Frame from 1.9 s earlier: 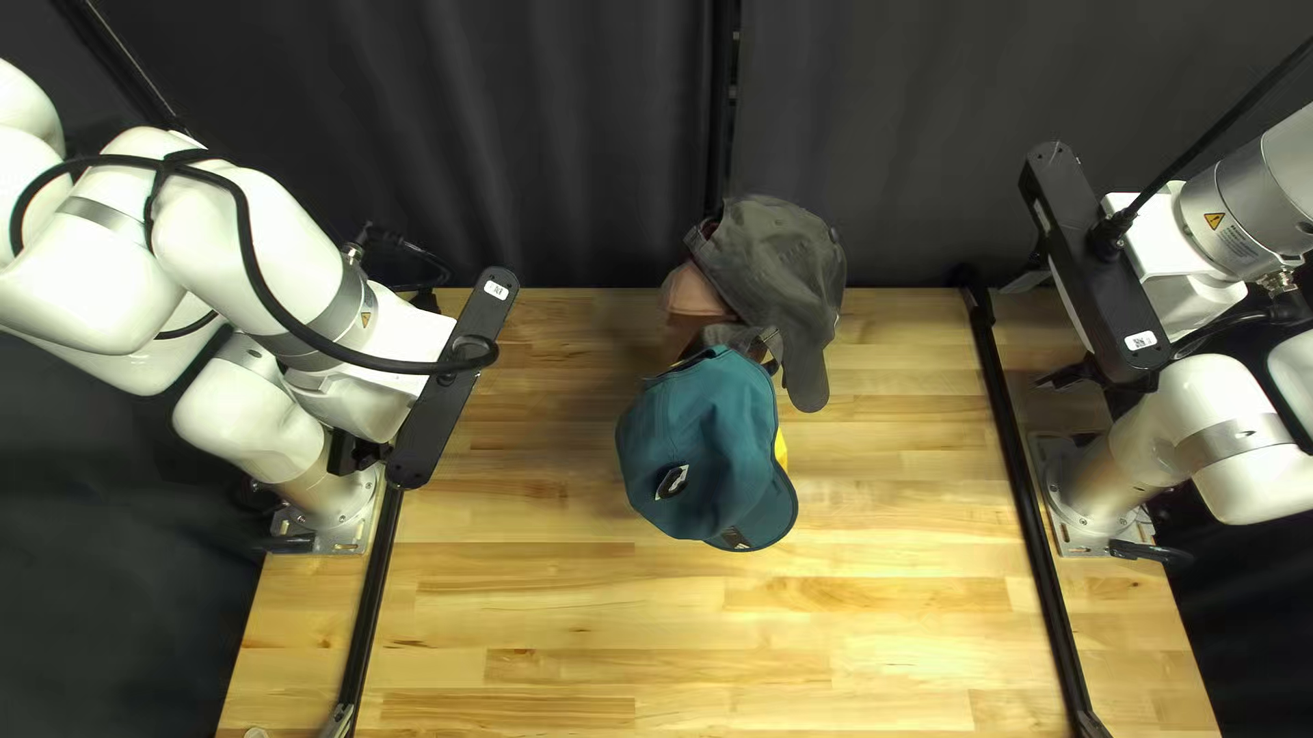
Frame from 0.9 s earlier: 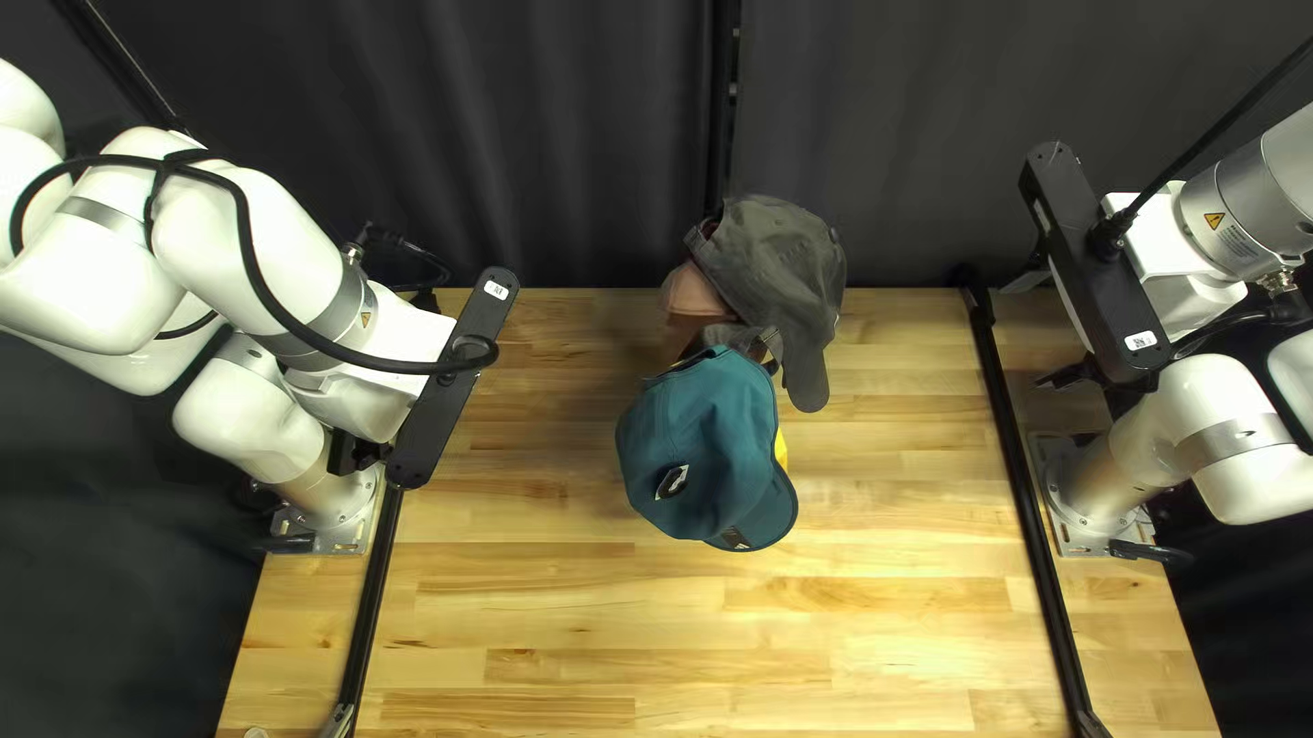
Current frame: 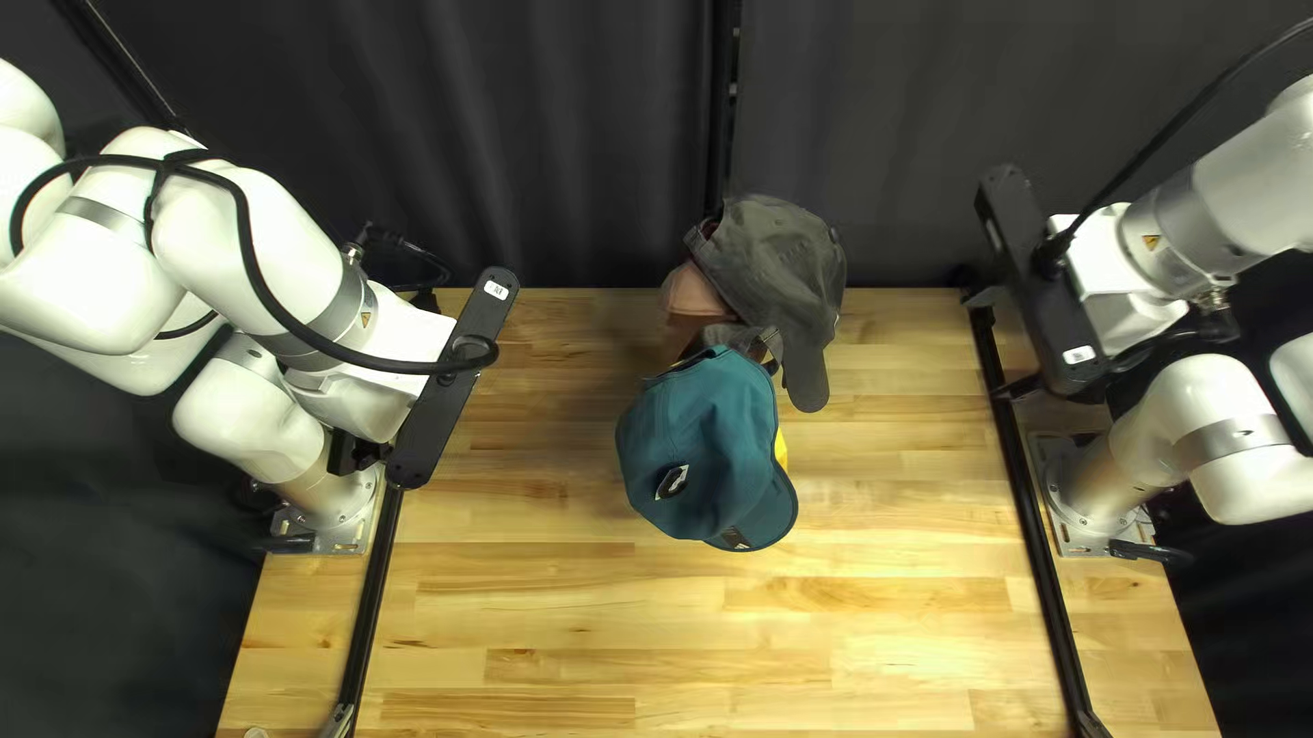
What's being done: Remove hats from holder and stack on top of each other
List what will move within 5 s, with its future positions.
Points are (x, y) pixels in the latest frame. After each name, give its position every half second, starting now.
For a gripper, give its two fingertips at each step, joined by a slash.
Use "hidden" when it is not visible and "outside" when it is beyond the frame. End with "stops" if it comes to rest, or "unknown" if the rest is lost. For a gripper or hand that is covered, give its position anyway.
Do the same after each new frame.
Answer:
dark gray cap: (769, 287) (769, 287) (769, 287) (769, 287) (775, 277) (782, 264) (825, 245) (903, 252) (911, 343) (900, 425) (897, 439)
right gripper: (960, 301)/(991, 394) (925, 291)/(951, 376) (880, 244)/(901, 326) (826, 204)/(846, 282) (827, 206)/(841, 260) (840, 217)/(847, 242) (891, 209)/(894, 220) (973, 222)/(975, 233) (985, 269)/(995, 300) (981, 291)/(1000, 349) (975, 243)/(994, 323)

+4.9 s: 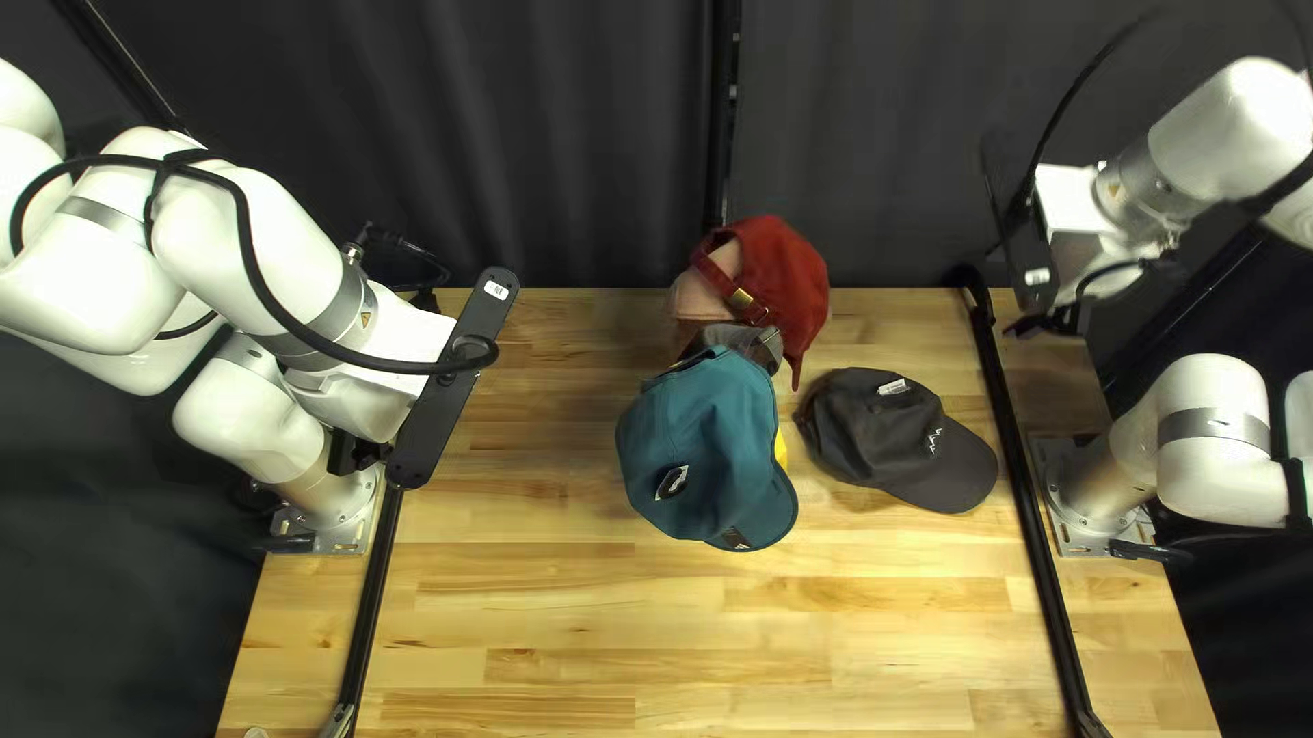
right gripper: (985, 254)/(1003, 332) (923, 190)/(942, 280) (831, 207)/(857, 293) (783, 219)/(804, 300) (783, 246)/(794, 290) (787, 269)/(792, 281) (783, 275)/(789, 288) (778, 280)/(785, 295) (779, 242)/(798, 307) (833, 225)/(852, 307) (839, 260)/(853, 333)

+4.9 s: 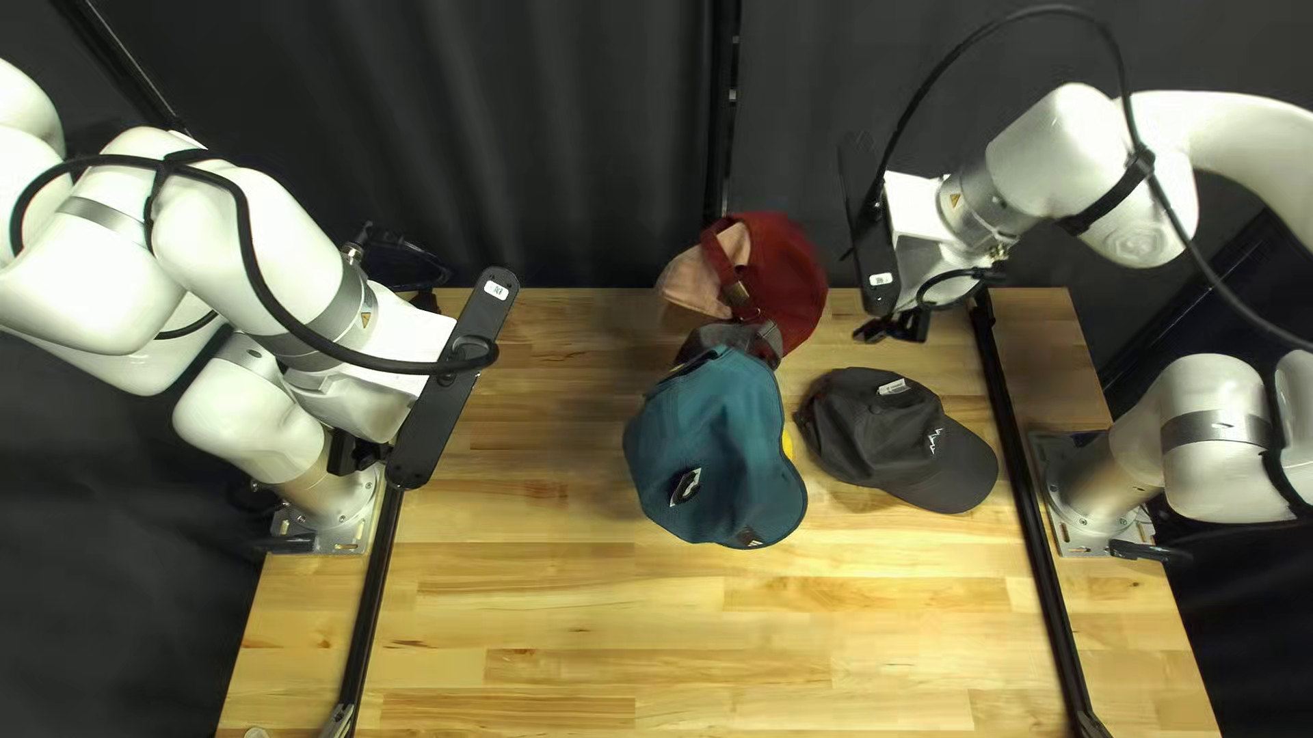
red cap: (765, 283) (765, 283) (765, 283) (765, 283) (765, 283) (765, 283) (764, 283) (760, 281) (779, 284) (842, 282) (904, 279)
right gripper: (839, 260)/(853, 334) (839, 260)/(850, 330) (839, 259)/(847, 326) (839, 258)/(843, 322) (830, 253)/(833, 320) (820, 248)/(822, 318) (812, 246)/(812, 312) (809, 260)/(807, 288) (822, 270)/(822, 278) (884, 264)/(884, 272) (945, 258)/(945, 266)

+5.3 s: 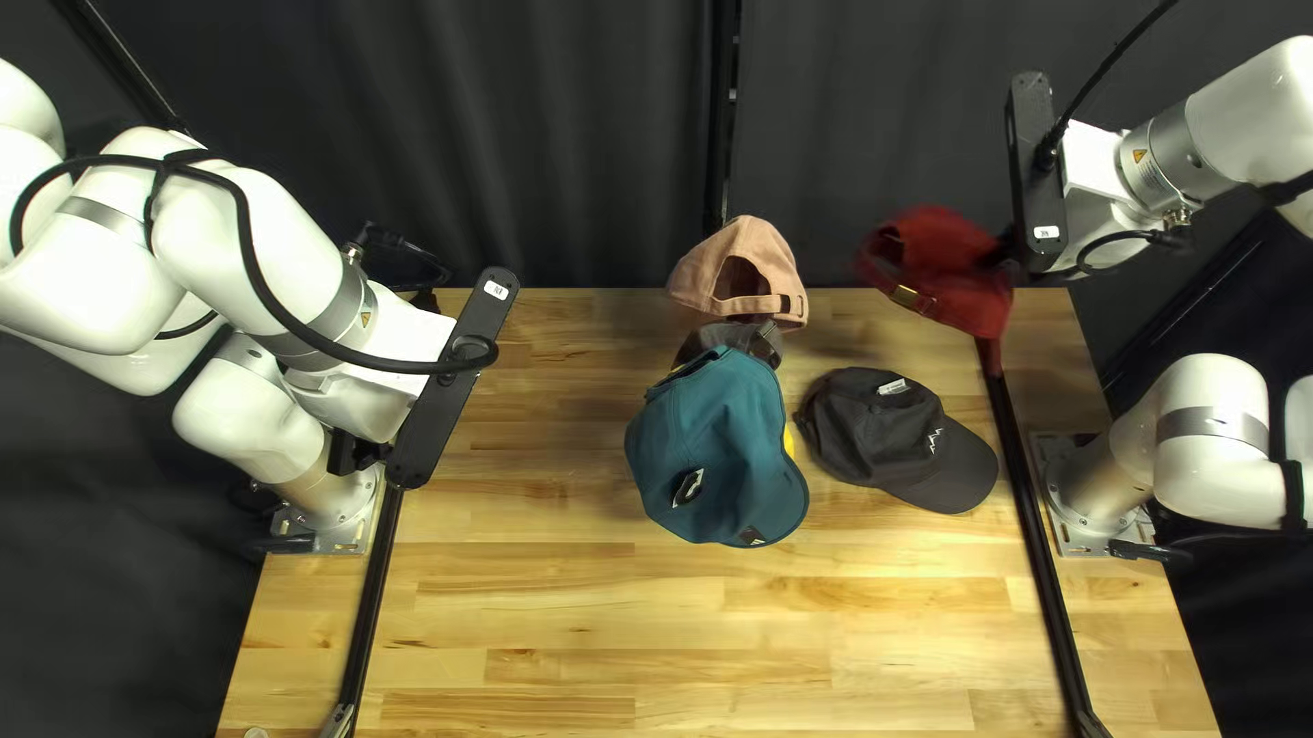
red cap: (944, 277) (948, 317) (909, 390) (886, 430) stops
pink cap: (736, 281) (736, 281) (736, 281) (736, 281) (736, 281) (736, 281) (735, 282) (744, 288) (782, 267) (870, 268) (917, 256)
teal cap: (714, 449) (714, 449) (714, 449) (714, 449) (714, 449) (714, 449) (714, 449) (708, 457) (708, 448) (686, 405) (675, 383)
wooden hat holder: (734, 381) (734, 381) (734, 381) (734, 381) (734, 381) (734, 381) (734, 381) (735, 383) (738, 379) (755, 375) (763, 373)
right gripper: (985, 254)/(985, 262) (991, 291)/(991, 301) (984, 237)/(991, 295) (943, 198)/(957, 282) (853, 190)/(872, 274) (783, 211)/(804, 292) (769, 237)/(781, 287) (779, 257)/(783, 265) (823, 223)/(827, 232) (931, 222)/(933, 230) (980, 203)/(982, 212)

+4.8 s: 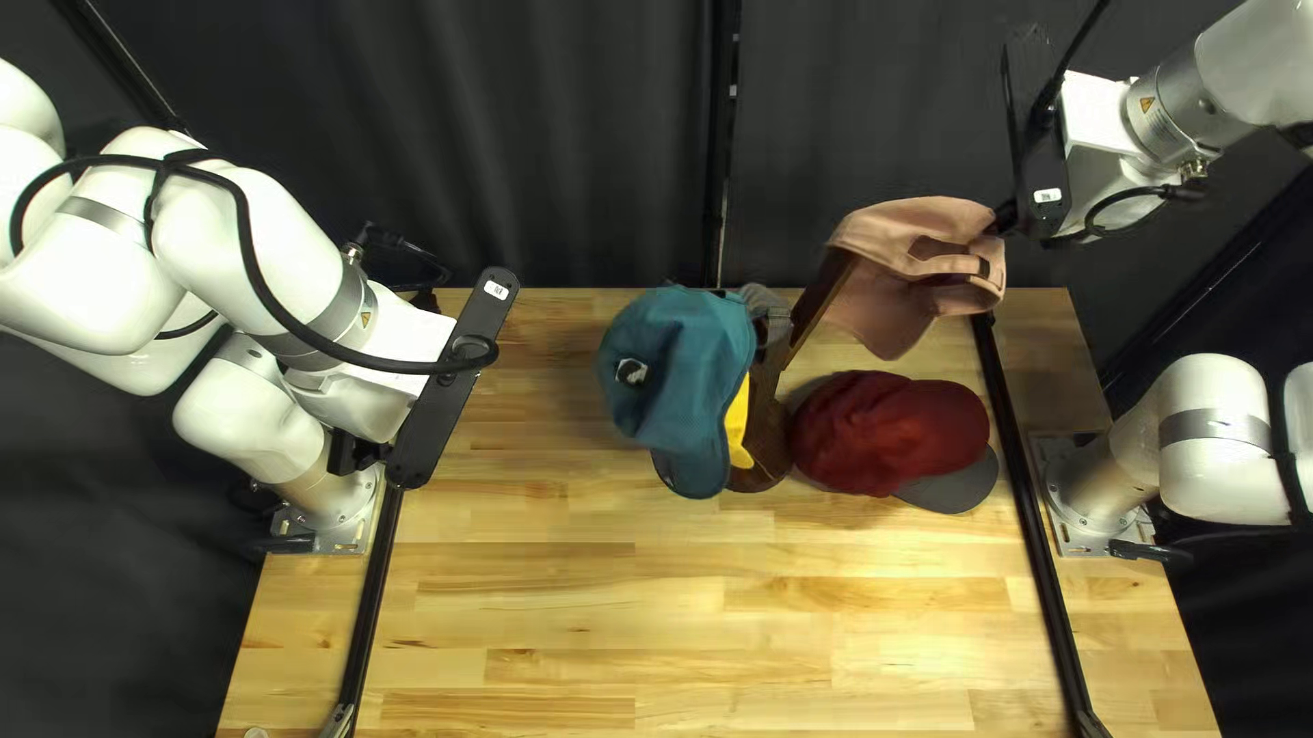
pink cap: (915, 269) (920, 243) (918, 216) (946, 248) (951, 318) (947, 393) (946, 426) stops
right gripper: (987, 221)/(989, 230) (973, 184)/(975, 192) (961, 156)/(963, 164) (987, 193)/(989, 202) (995, 233)/(1002, 262) (995, 268)/(1007, 324) (995, 261)/(1008, 338) (968, 216)/(979, 308) (898, 209)/(916, 301) (877, 201)/(901, 292) (876, 188)/(904, 280)

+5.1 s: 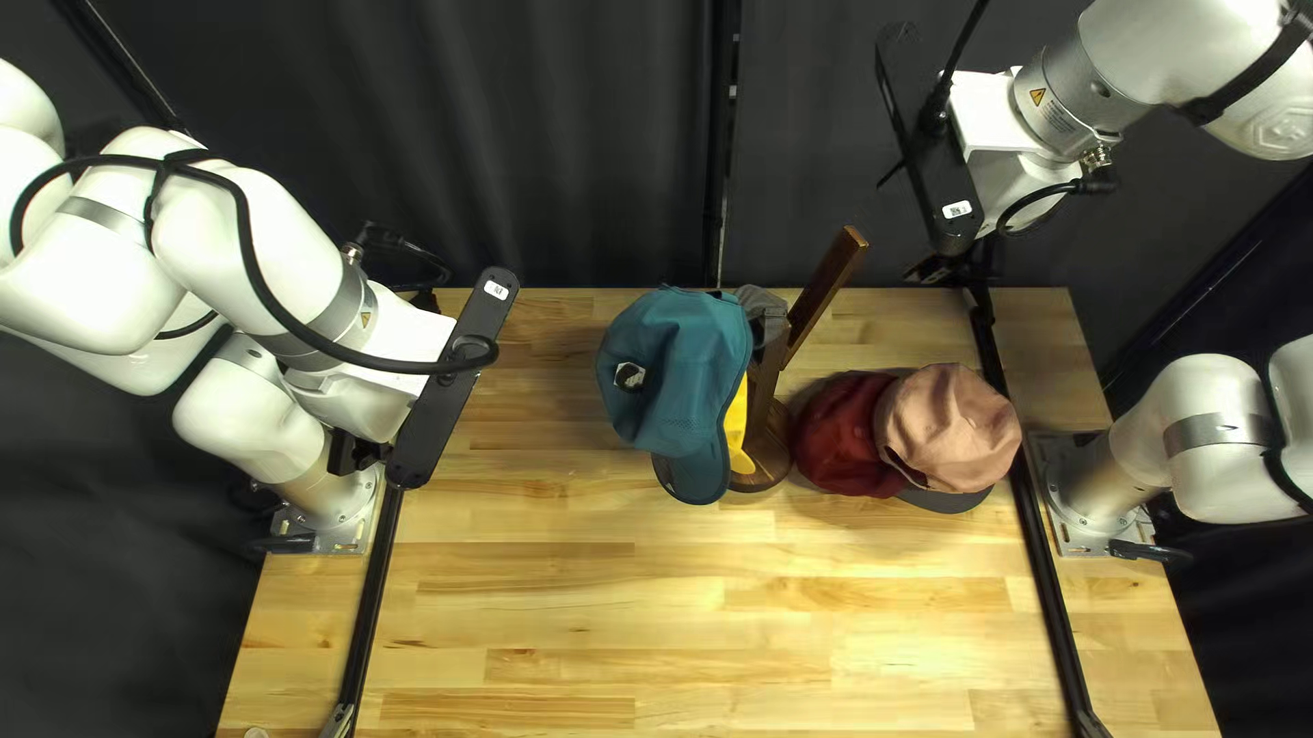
left gripper: (435, 348)/(386, 447) (435, 348)/(386, 447) (435, 348)/(386, 447) (435, 348)/(386, 447) (435, 348)/(386, 447) (449, 339)/(403, 437) (489, 311)/(453, 408) (550, 287)/(514, 381) (647, 270)/(598, 358) (662, 289)/(612, 377) (644, 293)/(595, 379)
right gripper: (876, 184)/(905, 277) (955, 168)/(980, 256) (1059, 151)/(1078, 240) (1125, 150)/(1137, 241) (1145, 148)/(1153, 240) stops

